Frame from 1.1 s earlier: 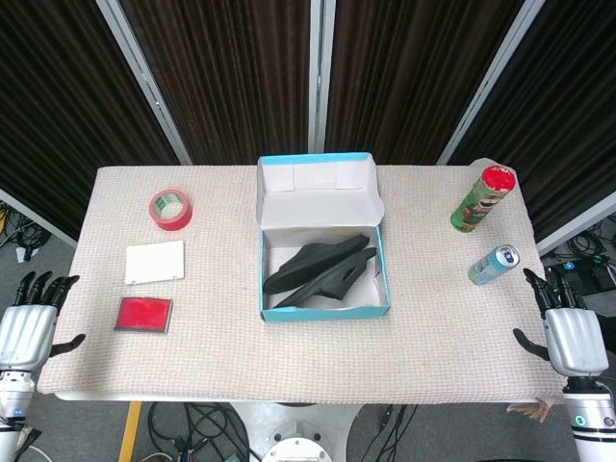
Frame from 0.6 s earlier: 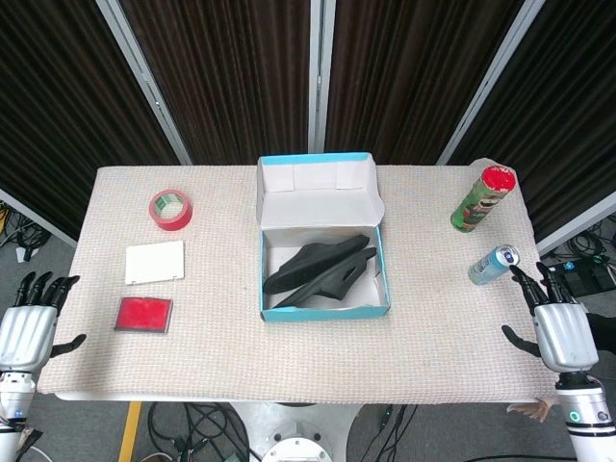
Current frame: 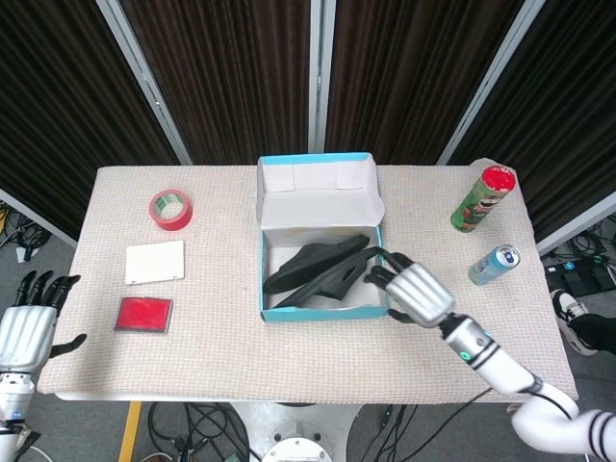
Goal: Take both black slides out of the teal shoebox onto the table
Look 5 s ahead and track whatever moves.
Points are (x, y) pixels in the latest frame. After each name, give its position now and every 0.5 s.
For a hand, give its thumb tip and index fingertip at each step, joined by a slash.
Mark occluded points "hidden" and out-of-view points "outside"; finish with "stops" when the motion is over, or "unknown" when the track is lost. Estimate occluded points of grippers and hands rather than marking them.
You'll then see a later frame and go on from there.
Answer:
black slide sandal: (315, 263) (315, 263) (316, 264) (316, 264) (315, 262) (348, 247) (422, 239) (423, 229) (414, 228) stops
left robot hand: (86, 336)/(80, 277) (83, 337)/(75, 279) (85, 339)/(77, 280) (86, 339)/(78, 280) (87, 337)/(79, 279) (89, 333)/(83, 275) (91, 336)/(86, 277) (91, 335)/(85, 276) (120, 319)/(123, 261) (198, 293)/(220, 238) (290, 302)/(321, 254)
right robot hand: (389, 312)/(365, 279) (311, 292)/(310, 265) (301, 293)/(299, 265) (300, 290)/(300, 263) (300, 277)/(295, 255) (361, 252)/(357, 223) (438, 250)/(428, 216) (443, 236)/(438, 194) (444, 232)/(451, 169) (460, 232)/(473, 168) (474, 233)/(489, 171)

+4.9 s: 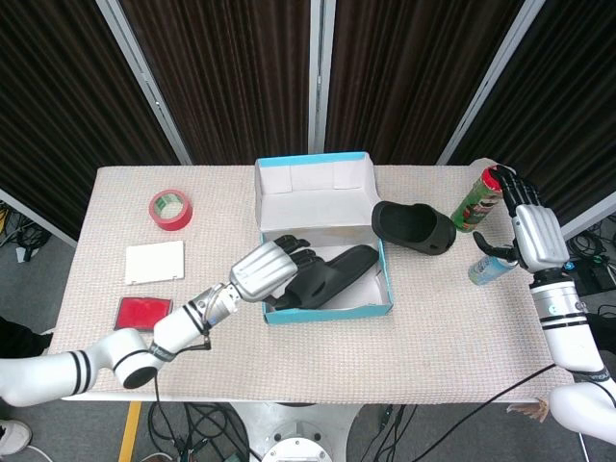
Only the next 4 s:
black slide sandal: (325, 278) (325, 278) (325, 278) (324, 276) (320, 268) (310, 258) (297, 244) (194, 214) (159, 248)
teal shoebox: (322, 240) (322, 240) (322, 240) (322, 240) (321, 239) (313, 237) (300, 239) stops
left robot hand: (284, 304)/(315, 254) (316, 294)/(345, 253) (334, 297)/(357, 256) (336, 289)/(356, 254) (333, 274)/(338, 247) (318, 267)/(321, 241) (289, 260)/(301, 231) (185, 225)/(192, 191) (156, 252)/(158, 221)
right robot hand: (475, 233)/(490, 170) (473, 235)/(487, 172) (476, 234)/(491, 173) (478, 234)/(494, 173) (479, 235)/(495, 174) (478, 237)/(494, 176) (476, 241)/(491, 179) (476, 244)/(489, 183) (475, 249)/(487, 188)

